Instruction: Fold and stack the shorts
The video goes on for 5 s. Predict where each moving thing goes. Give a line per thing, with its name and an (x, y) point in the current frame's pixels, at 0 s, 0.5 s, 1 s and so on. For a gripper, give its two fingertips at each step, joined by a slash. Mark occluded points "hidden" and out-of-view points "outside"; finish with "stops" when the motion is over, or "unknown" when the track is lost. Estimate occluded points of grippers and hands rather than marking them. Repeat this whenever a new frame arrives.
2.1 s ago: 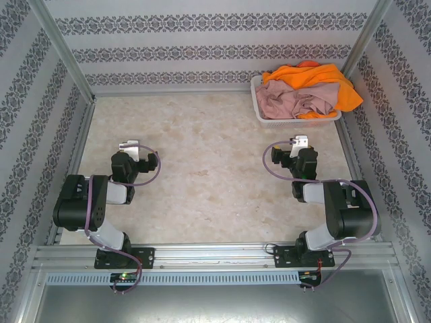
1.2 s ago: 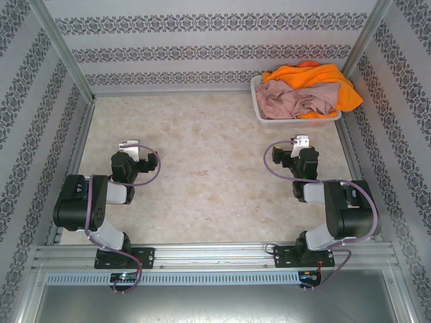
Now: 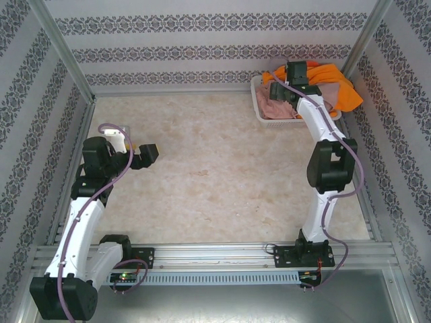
pink shorts: (295, 99) (296, 99) (296, 99) (295, 98) (292, 96) (264, 110) (216, 149) (201, 186) (201, 186) (201, 186) (212, 179)
robot's left gripper: (136, 146)/(156, 146) (135, 148)/(156, 149) (135, 149)/(156, 150) (135, 149)/(156, 151) (135, 149)/(156, 151) (134, 149)/(155, 151) (125, 150)/(147, 150) (160, 149)/(179, 148) (197, 161)/(217, 172) (235, 166)/(249, 185) (235, 178)/(238, 182)
robot's right gripper: (277, 91)/(298, 92) (295, 94)/(318, 97) (307, 92)/(318, 93) (316, 80)/(317, 80) (317, 44)/(317, 44) (258, 11)/(259, 11) (231, 104)/(242, 98) (246, 151)/(269, 143) (255, 160)/(278, 160) (285, 160)/(304, 172) (284, 162)/(302, 174)

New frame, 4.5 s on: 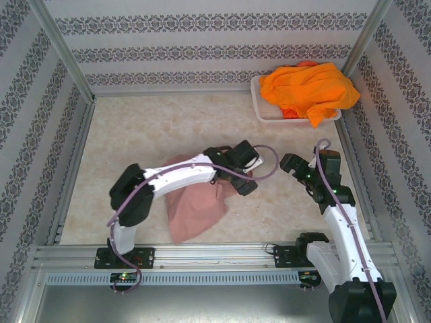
pink shorts: (201, 186) (212, 179) (224, 171) (231, 149) (224, 157) (223, 157) (222, 157) (219, 157) (216, 158) (212, 158) (206, 156)
robot's left gripper: (235, 165)/(249, 185) (235, 178)/(238, 182) (255, 140)/(255, 140) (187, 126)/(203, 126) (197, 145)/(213, 149) (216, 179)/(230, 183) (214, 188)/(223, 192) (209, 181)/(210, 181) (198, 181)/(198, 181) (195, 180)/(195, 180) (149, 137)/(150, 137)
robot's right gripper: (285, 160)/(304, 172) (284, 162)/(302, 174) (287, 157)/(305, 167) (284, 154)/(303, 160) (248, 167)/(270, 165) (241, 164)/(258, 161) (240, 172)/(251, 171) (251, 164)/(251, 164) (230, 172)/(247, 168) (239, 169)/(241, 168) (277, 117)/(277, 117)

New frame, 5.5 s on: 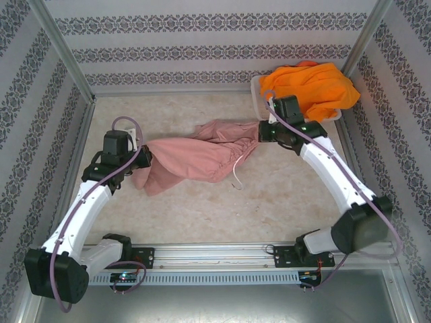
pink shorts: (196, 155) (203, 153) (203, 154) (202, 155) (201, 156) (199, 156) (199, 156) (187, 151) (186, 154) stops
robot's left gripper: (148, 152)/(149, 152) (143, 159)/(162, 155) (131, 193)/(142, 179) (128, 193)/(137, 179) (132, 182)/(132, 181) (121, 157)/(121, 157) (124, 164)/(124, 164) (111, 144)/(112, 144) (117, 146)/(118, 146) (120, 146)/(121, 146) (121, 145)/(121, 144)
robot's right gripper: (263, 130)/(264, 130) (240, 113)/(256, 114) (227, 152)/(245, 145) (234, 170)/(251, 163) (231, 176)/(247, 166) (226, 185)/(237, 173) (218, 181)/(228, 169) (230, 161)/(230, 161) (228, 169)/(239, 169) (214, 171)/(233, 161) (192, 203)/(212, 189)

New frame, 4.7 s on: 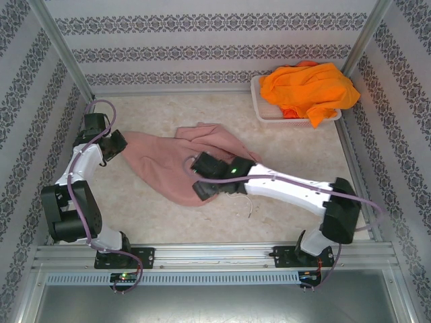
pink shorts: (189, 160) (185, 152) (181, 144) (173, 87) (172, 115) (172, 149) (170, 150) (179, 144) stops
robot's left gripper: (121, 145)/(121, 145) (120, 144)/(121, 144) (109, 130)/(109, 130) (96, 72)/(96, 72) (90, 116)/(90, 116) (97, 156)/(97, 156) (102, 134)/(103, 134) (133, 97)/(133, 97) (137, 99)/(137, 99) (140, 104)/(141, 104) (142, 109)/(142, 109)
robot's right gripper: (202, 187)/(221, 175) (194, 204)/(210, 192) (221, 160)/(221, 160) (218, 63)/(219, 63) (222, 108)/(223, 107) (215, 193)/(215, 192) (215, 180)/(215, 180) (224, 165)/(227, 165) (228, 160)/(247, 157) (216, 162)/(235, 161) (213, 160)/(228, 160)

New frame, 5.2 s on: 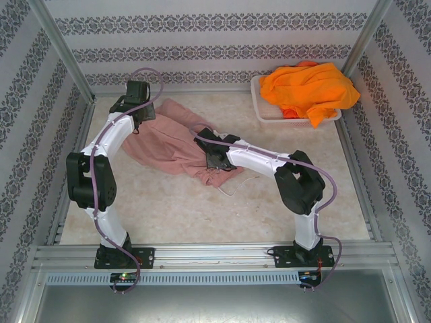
pink shorts: (180, 143) (182, 145) (180, 115) (179, 112) (168, 98) (150, 66) (166, 137) (168, 151) (170, 150) (172, 149) (174, 148)
robot's left gripper: (142, 111)/(142, 111) (141, 112)/(141, 112) (109, 73)/(109, 73) (86, 56)/(86, 56) (106, 37)/(106, 37) (45, 30)/(45, 30) (89, 141)/(90, 141) (103, 123)/(103, 123) (124, 93)/(124, 93) (132, 91)/(152, 85) (142, 129)/(161, 120)
robot's right gripper: (214, 161)/(227, 161) (230, 163)/(231, 163) (260, 100)/(260, 100) (254, 90)/(254, 90) (228, 55)/(228, 55) (246, 42)/(246, 42) (231, 143)/(231, 143) (235, 147)/(236, 147) (244, 145)/(244, 145) (246, 145)/(260, 149) (206, 161)/(222, 166)

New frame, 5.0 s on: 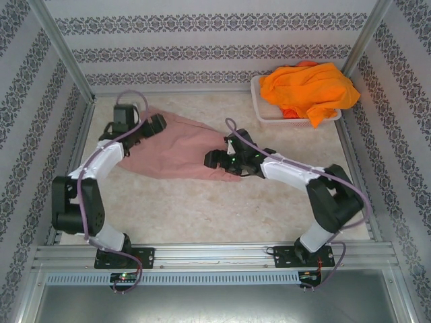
pink shorts: (174, 148) (187, 155) (190, 160) (190, 160) (189, 159) (204, 158) (218, 158) (223, 159) (214, 162) stops
robot's left gripper: (143, 130)/(162, 121) (146, 172)/(164, 162) (146, 158)/(165, 150) (156, 168)/(174, 159) (154, 167)/(171, 159) (146, 160)/(164, 151) (145, 161)/(163, 152) (145, 161)/(163, 152) (145, 163)/(162, 154) (172, 148)/(186, 139) (186, 175)/(202, 165)
robot's right gripper: (206, 162)/(222, 167) (222, 171)/(237, 176) (241, 157)/(261, 161) (245, 169)/(262, 176) (247, 169)/(250, 170) (270, 165)/(270, 165) (289, 139)/(290, 139) (251, 132)/(251, 132) (186, 164)/(202, 164) (211, 146)/(225, 157) (218, 172)/(231, 185)

